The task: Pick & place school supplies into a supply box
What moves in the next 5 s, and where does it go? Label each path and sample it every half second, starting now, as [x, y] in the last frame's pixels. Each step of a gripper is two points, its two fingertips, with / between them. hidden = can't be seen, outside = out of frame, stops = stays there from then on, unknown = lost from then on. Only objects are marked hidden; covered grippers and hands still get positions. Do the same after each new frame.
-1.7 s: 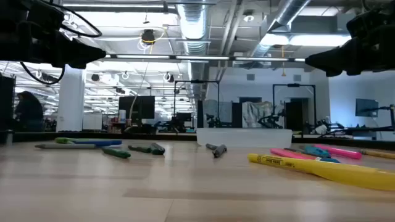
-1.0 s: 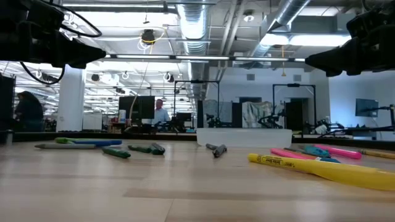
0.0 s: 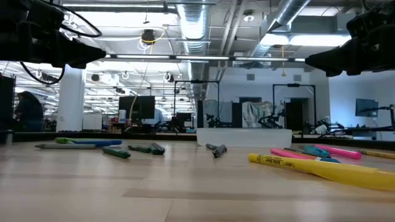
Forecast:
robot's left gripper: [104, 54]/[101, 53] [104, 54]/[101, 53] [104, 55]/[101, 53] [104, 55]/[101, 53] [104, 48]/[101, 44] [106, 56]/[104, 52] [107, 43]/[106, 41] [105, 28]/[105, 29] stops
robot's right gripper: [309, 60]/[305, 62] [309, 60]/[305, 62] [309, 60]/[305, 62] [308, 53]/[305, 55] [308, 45]/[305, 49] [309, 38]/[306, 42] [314, 26]/[310, 29] [290, 40]/[288, 42] [285, 80]/[287, 80] [322, 102]/[325, 101] [334, 117]/[339, 115]

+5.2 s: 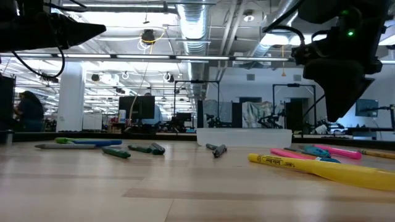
pink highlighter: [337, 152] [337, 152] [343, 152] [339, 152] [337, 152] [338, 152] [319, 127] [268, 108] [249, 115] hidden hidden
light pink marker: [296, 155] [296, 155] [296, 155] [285, 155] [279, 155] [279, 155] [265, 155] [255, 155] stops
thick teal pen: [315, 150] [315, 150] [315, 150] [301, 150] [290, 150] [288, 150] [288, 150] [298, 152] stops
slim gray and teal pen: [312, 155] [312, 155] [312, 155] [307, 156] [303, 156] [301, 156] [294, 155] [288, 154] stops
robot's left gripper: [105, 27]/[104, 27] [105, 28]/[104, 27] [105, 27]/[104, 27] [105, 27]/[104, 27] [105, 27]/[104, 27] [105, 27]/[104, 27] [105, 27]/[104, 27] [105, 27]/[104, 27] [105, 29]/[105, 29] [107, 53]/[105, 54] [107, 62]/[104, 63]
robot's right gripper: [331, 122]/[339, 118] [334, 142]/[344, 134] [347, 163]/[355, 157] [349, 164]/[351, 162] [355, 165]/[354, 164] [362, 166]/[362, 165] [339, 133]/[339, 133] [276, 111]/[276, 111] [255, 119]/[256, 118] [253, 118]/[257, 114] [245, 101]/[247, 94]

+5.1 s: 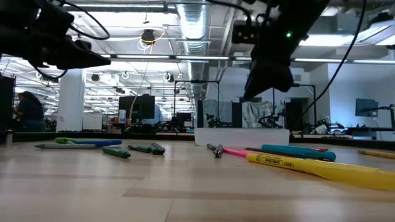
blue pen: [94, 142] [94, 142] [94, 142] [94, 143] [98, 143] [105, 142] [112, 142] [118, 142] [122, 142] stops
lime green pen: [81, 141] [81, 141] [81, 141] [81, 141] [83, 140] [89, 140] stops
robot's left gripper: [110, 61]/[107, 61] [134, 94]/[132, 95] [111, 134]/[106, 135] [104, 141]/[98, 141] [104, 147]/[98, 148] [113, 147]/[107, 148] [134, 138]/[132, 139] [134, 153]/[132, 154] stops
robot's right gripper: [246, 97]/[247, 90] [249, 93]/[249, 85] [273, 99]/[271, 91] [291, 99]/[289, 91] [297, 97]/[295, 90] [298, 98]/[295, 90] [299, 99]/[296, 92] [302, 102]/[299, 95] stops

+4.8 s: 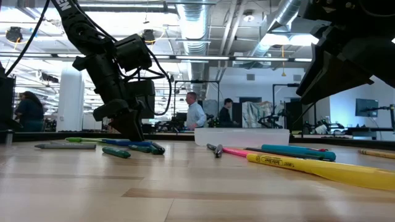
blue pen: [122, 142] [121, 142] [120, 142] [120, 142] [142, 122] [175, 100] [225, 92] [241, 102] [248, 115] hidden hidden
robot's left gripper: [132, 152]/[130, 153] [135, 151]/[132, 153] [135, 151]/[133, 152] [141, 145]/[139, 146] [163, 125]/[162, 126] [202, 77]/[201, 77] [245, 74]/[247, 74] [267, 92]/[270, 93] [261, 105]/[264, 105] [260, 106]/[264, 108] [209, 105]/[207, 106]
robot's right gripper: [302, 102]/[299, 95] [302, 102]/[299, 95] [302, 102]/[299, 95] [302, 102]/[299, 95] [302, 102]/[299, 95] [302, 102]/[299, 95] [303, 102]/[300, 95] [327, 103]/[323, 96] [364, 83]/[360, 77] [361, 78]/[359, 73] [394, 118]/outside

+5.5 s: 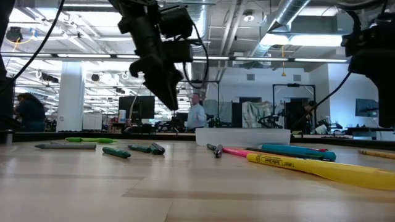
yellow wooden pencil: [381, 154] [381, 154] [380, 154] [378, 155] [376, 156] [354, 145] [319, 119] [274, 110] hidden hidden hidden
robot's left gripper: [175, 110]/[172, 110] [153, 120]/[149, 120] [152, 120]/[148, 120] [148, 121]/[144, 121] [148, 121]/[143, 121] [148, 121]/[144, 121] [148, 121]/[144, 121] [146, 121]/[142, 121] [134, 122]/[131, 123] [134, 122]/[130, 123] [111, 137]/[104, 138]
robot's right gripper: [386, 127]/outside [390, 139]/outside outside outside [389, 165]/[389, 164] [360, 149]/[360, 149] [318, 112]/[318, 112] [254, 108]/[254, 108] [247, 114]/[247, 114] [243, 114]/[247, 112] [253, 87]/[257, 84]

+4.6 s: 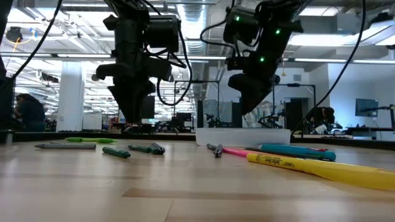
lime green pen: [91, 140] [91, 140] [91, 140] [91, 140] [91, 140] [91, 140] [90, 140] [93, 140] [103, 141] [124, 138] [147, 131]
robot's left gripper: [134, 122]/[130, 122] [106, 137]/[99, 140] [113, 123]/[110, 126] [111, 126]/[107, 128] [101, 134]/[95, 136] [93, 141]/[88, 143] [96, 144]/[94, 145] [99, 145]/[99, 145] [110, 145]/[110, 145] [137, 139]/[136, 139] [154, 131]/[153, 132]
robot's right gripper: [243, 113]/[248, 111] [257, 74]/[261, 71] [297, 20]/[299, 20] [313, 23]/[314, 23] stops

